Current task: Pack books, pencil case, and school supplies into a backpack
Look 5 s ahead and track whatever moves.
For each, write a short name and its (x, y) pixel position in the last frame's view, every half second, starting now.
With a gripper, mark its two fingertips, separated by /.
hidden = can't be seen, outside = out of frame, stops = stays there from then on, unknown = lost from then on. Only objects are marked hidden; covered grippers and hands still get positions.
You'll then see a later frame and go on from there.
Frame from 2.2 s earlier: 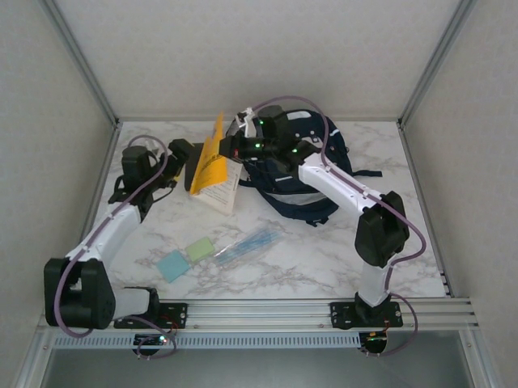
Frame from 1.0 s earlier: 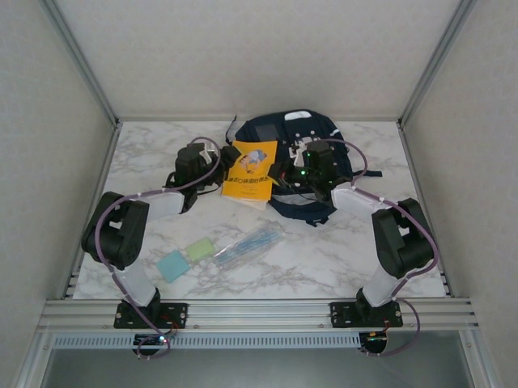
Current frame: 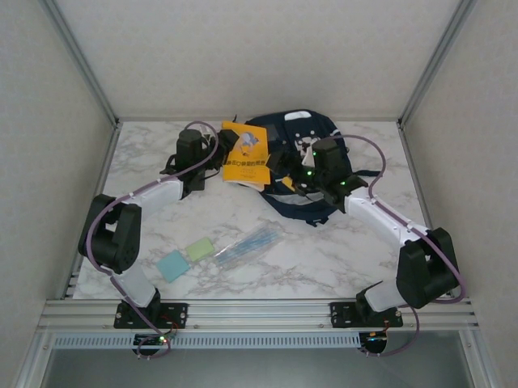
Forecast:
yellow book: (245, 155) (246, 149) (252, 147) (291, 148) (349, 150) (383, 170) (378, 172) (360, 174) (324, 172) (303, 158) hidden
left gripper: (238, 139)/(235, 145) (237, 134)/(235, 141) (240, 132)/(237, 144) (263, 139)/(258, 154) (299, 154)/(292, 167) (312, 202)/(297, 202) (301, 196)/(298, 198) (301, 168)/(298, 170) (299, 142)/(296, 145) stops
right gripper: (267, 162)/(284, 182) (250, 166)/(260, 186) (252, 164)/(256, 174) (288, 166)/(291, 171) (341, 170)/(343, 174) (372, 189)/(375, 193) (369, 192)/(372, 196) (354, 191)/(357, 195) (327, 185)/(329, 190) (306, 168)/(310, 179) (311, 168)/(317, 182)

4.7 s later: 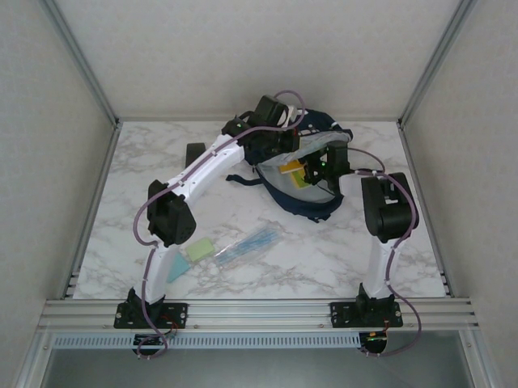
left gripper: (297, 146)/(295, 149) (302, 144)/(300, 147) (300, 140)/(295, 149) (264, 142)/(256, 156) (252, 149)/(246, 160) (249, 158)/(245, 164) (248, 163)/(245, 166) (248, 164)/(245, 167) (252, 159)/(248, 162) (258, 148)/(255, 151) (260, 164)/(257, 168)
right gripper: (301, 163)/(306, 179) (318, 172)/(325, 184) (328, 178)/(336, 189) (288, 184)/(297, 196) (264, 185)/(271, 197) (247, 184)/(250, 195) (238, 183)/(240, 190) (239, 184)/(242, 188) (255, 196)/(257, 200) (273, 212)/(275, 215) (263, 206)/(265, 214)

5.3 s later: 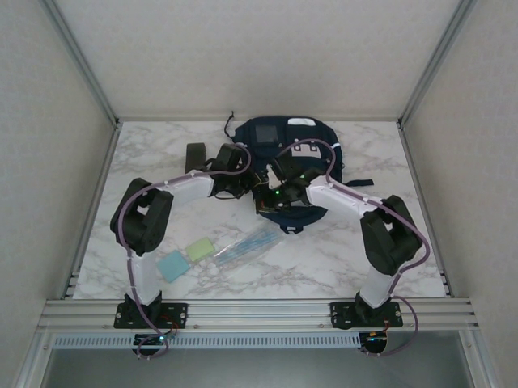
navy backpack: (290, 168) (290, 165) (282, 162) (282, 160) (282, 160) (282, 159) (281, 158) (280, 158) (273, 162) stops
left gripper: (260, 180)/(257, 183) (256, 171)/(253, 175) (254, 170)/(232, 193) (259, 187)/(248, 198) (257, 192)/(253, 195) (253, 188)/(249, 192) (248, 185)/(245, 188) (241, 183)/(238, 186) (249, 171)/(226, 189) (244, 165)/(220, 185) (244, 164)/(220, 184)
right gripper: (256, 200)/(258, 212) (301, 216)/(304, 221) (263, 191)/(265, 200) (273, 200)/(275, 207) (290, 202)/(293, 208) (306, 190)/(308, 195) (321, 179)/(324, 183) (335, 174)/(340, 179) (310, 166)/(315, 172) (306, 164)/(310, 171) (305, 168)/(308, 173)

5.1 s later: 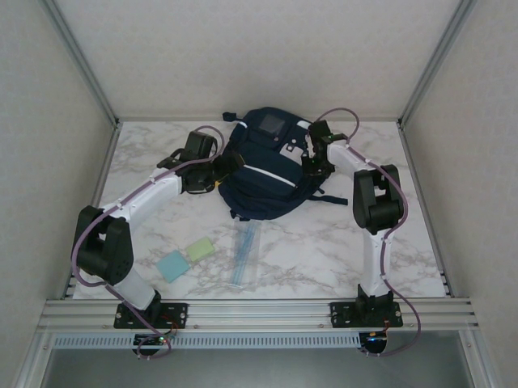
left gripper: (244, 163)/(220, 183) (244, 162)/(222, 181) (260, 158)/(237, 177) (274, 157)/(251, 175) (281, 160)/(258, 176) (282, 157)/(260, 173) (283, 154)/(261, 169) stops
right gripper: (304, 169)/(308, 173) (308, 171)/(312, 175) (308, 169)/(312, 173) (308, 167)/(312, 171) (308, 166)/(312, 170) (308, 170)/(311, 174) (304, 176)/(307, 182) (298, 178)/(302, 186) (298, 181)/(302, 187) (298, 183)/(302, 188) (296, 186)/(299, 190)

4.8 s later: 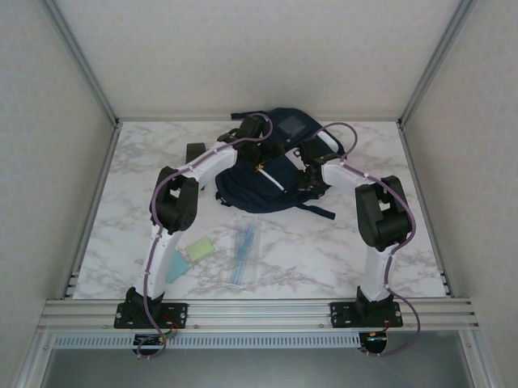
navy backpack: (278, 162) (281, 160) (282, 159) (283, 159) (283, 159) (283, 159) (283, 159) (283, 159) (283, 159) (285, 159) (291, 159)
left gripper: (284, 153)/(261, 168) (285, 151)/(262, 167) (286, 152)/(263, 168) (284, 167)/(268, 177) (279, 188)/(262, 194) (281, 194)/(263, 200) (281, 197)/(268, 203) (278, 199)/(272, 202) (273, 197)/(270, 199) (260, 191)/(257, 192) (259, 186)/(255, 189)
right gripper: (298, 185)/(302, 189) (292, 188)/(295, 192) (275, 191)/(281, 197) (304, 190)/(315, 200) (307, 190)/(320, 202) (305, 190)/(318, 202) (305, 190)/(318, 202) (306, 190)/(317, 201) (308, 190)/(315, 197) (315, 187)/(319, 192) (329, 178)/(334, 184)

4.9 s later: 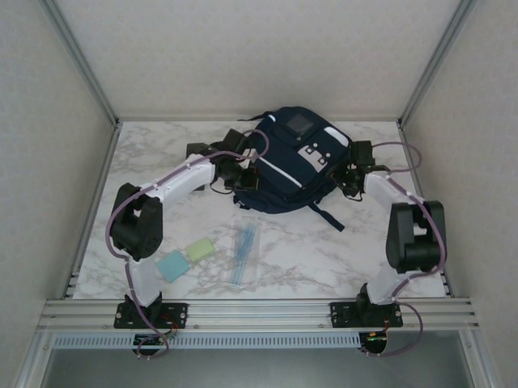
left gripper: (257, 188)/(253, 189) (275, 178)/(266, 186) (293, 189)/(283, 195) (294, 197)/(282, 201) (290, 199)/(283, 201) (282, 194)/(278, 196) (290, 195)/(281, 197) (291, 201)/(282, 202) (286, 202)/(282, 203) (284, 194)/(275, 194) (291, 200)/(276, 202)
right gripper: (332, 176)/(336, 181) (309, 187)/(321, 201) (300, 193)/(314, 209) (301, 193)/(313, 209) (303, 194)/(313, 208) (302, 194)/(311, 207) (302, 194)/(310, 206) (303, 195)/(309, 205) (304, 196)/(309, 204) (305, 193)/(313, 203) (301, 194)/(313, 209)

